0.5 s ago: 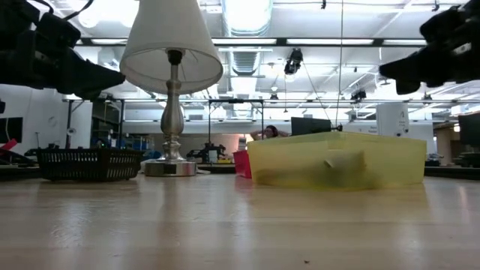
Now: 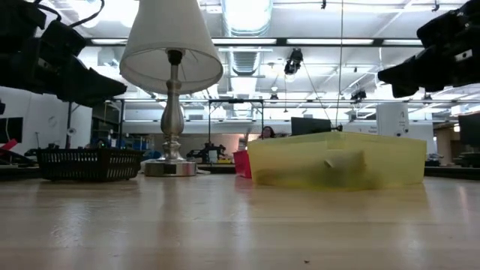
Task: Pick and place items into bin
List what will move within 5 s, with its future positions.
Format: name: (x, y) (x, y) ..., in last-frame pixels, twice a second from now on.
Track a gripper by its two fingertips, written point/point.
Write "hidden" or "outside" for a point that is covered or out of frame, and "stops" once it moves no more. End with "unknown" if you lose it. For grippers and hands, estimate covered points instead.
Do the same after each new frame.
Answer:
robot's left gripper: (121, 94)/(118, 93) (122, 92)/(119, 90) (120, 74)/(117, 72) (120, 78)/(117, 76) (121, 82)/(118, 80) stops

